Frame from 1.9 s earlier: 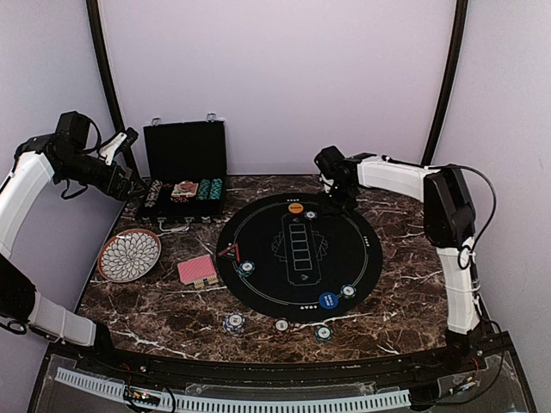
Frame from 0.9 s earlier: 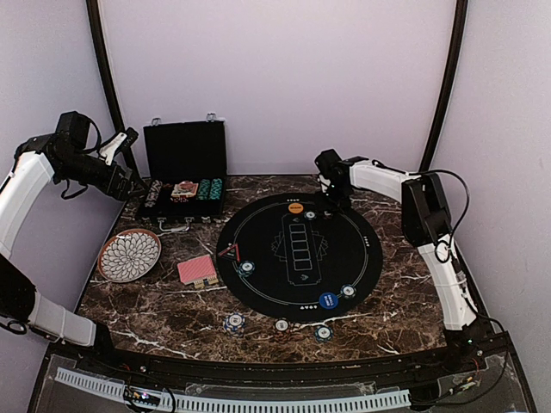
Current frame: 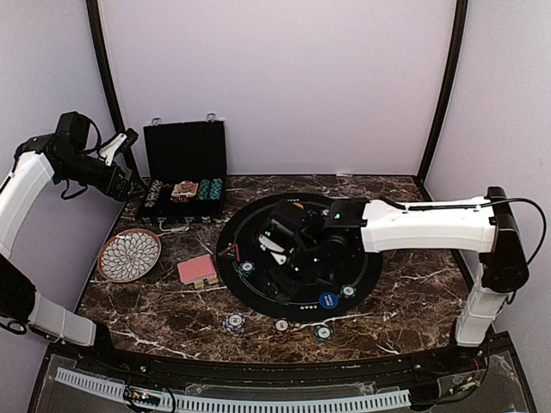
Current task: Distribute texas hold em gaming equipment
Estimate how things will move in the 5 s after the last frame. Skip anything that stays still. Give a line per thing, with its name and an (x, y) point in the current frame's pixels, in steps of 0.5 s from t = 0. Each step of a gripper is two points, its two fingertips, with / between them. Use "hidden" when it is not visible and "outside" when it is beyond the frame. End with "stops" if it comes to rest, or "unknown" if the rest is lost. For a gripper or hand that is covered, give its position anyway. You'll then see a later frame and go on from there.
right gripper: (263, 289)/(285, 303) (262, 327)/(285, 342) (263, 330)/(286, 344) (267, 328)/(286, 341) (270, 326)/(286, 336) (267, 317)/(283, 328) (260, 305)/(281, 320) (263, 326)/(286, 341) (265, 327)/(286, 341) (269, 326)/(286, 337) (269, 321)/(285, 332)

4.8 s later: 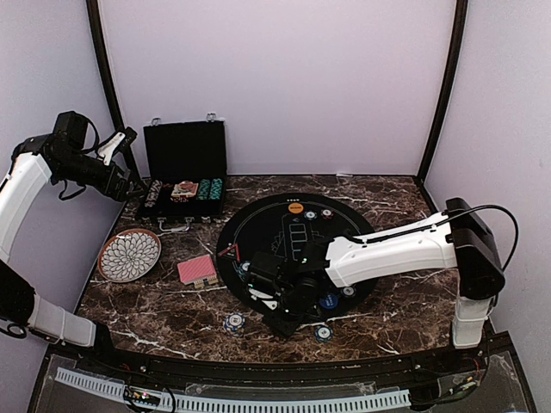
right gripper: (270, 325)/(287, 336) (266, 313)/(281, 323) (259, 295)/(274, 304) (253, 284)/(266, 293) (248, 277)/(261, 286) (244, 275)/(260, 287) (242, 265)/(259, 279) (260, 315)/(281, 330) (263, 329)/(285, 344) (265, 330)/(286, 344) (267, 329)/(288, 342)

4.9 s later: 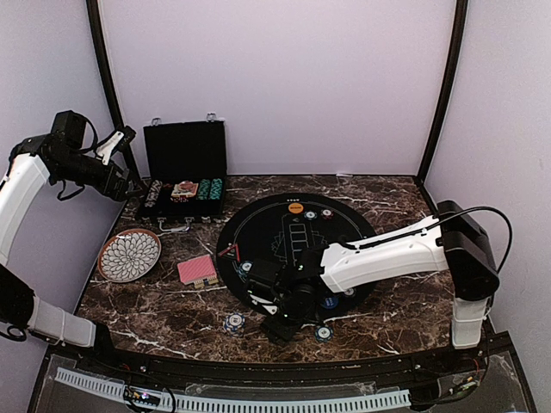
right gripper: (267, 330)/(288, 342) (269, 329)/(288, 341) (270, 329)/(288, 340) (271, 328)/(288, 339) (272, 328)/(288, 338) (278, 308)/(295, 318) (344, 273)/(359, 274) (352, 275)/(367, 274) (354, 277)/(370, 275) (353, 276)/(373, 274) (330, 270)/(353, 272)

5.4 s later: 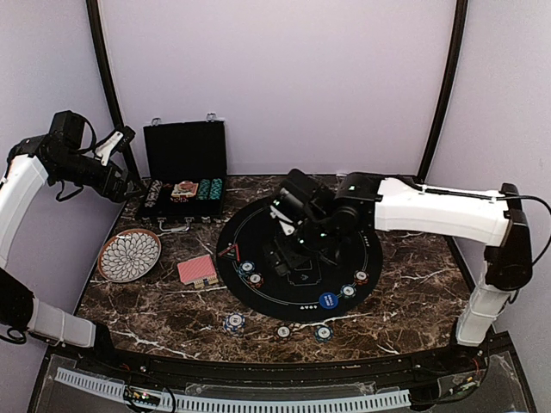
right gripper: (269, 262)/(286, 276) (224, 306)/(244, 322) (218, 317)/(240, 333) (213, 327)/(236, 341) (215, 325)/(238, 339) (220, 324)/(239, 335) (222, 322)/(239, 332) (221, 317)/(239, 327) (251, 271)/(266, 278) (282, 222)/(295, 227) (287, 213)/(300, 217)

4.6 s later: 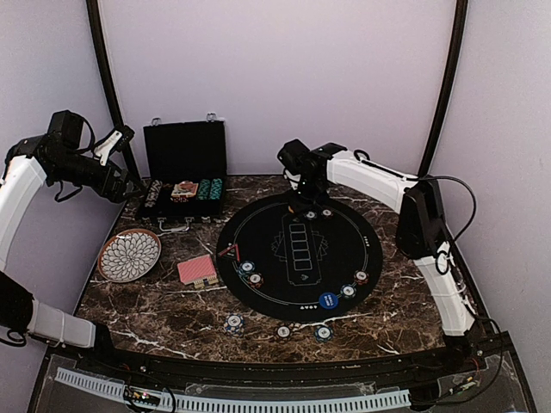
right gripper: (291, 209)/(303, 213) (286, 215)/(299, 219) (284, 221)/(300, 224) (274, 214)/(291, 222) (224, 286)/(245, 301) (215, 326)/(239, 340) (216, 326)/(238, 340) (222, 326)/(240, 336) (224, 326)/(241, 336) (224, 323)/(242, 332) (238, 299)/(254, 308)

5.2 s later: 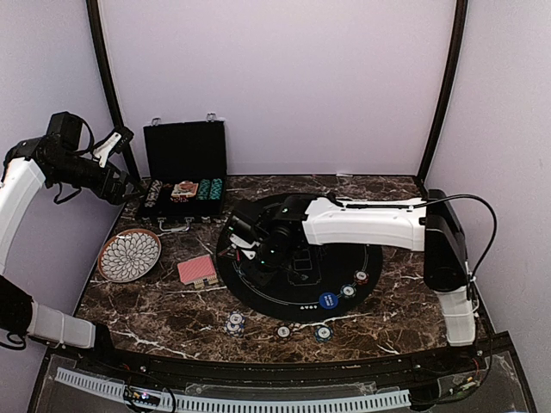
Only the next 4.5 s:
right gripper: (251, 278)/(264, 286) (257, 292)/(272, 299) (258, 291)/(273, 298) (255, 285)/(271, 295) (239, 288)/(259, 301) (213, 320)/(235, 335) (215, 329)/(238, 344) (215, 328)/(238, 341) (217, 326)/(238, 339) (220, 326)/(239, 336)

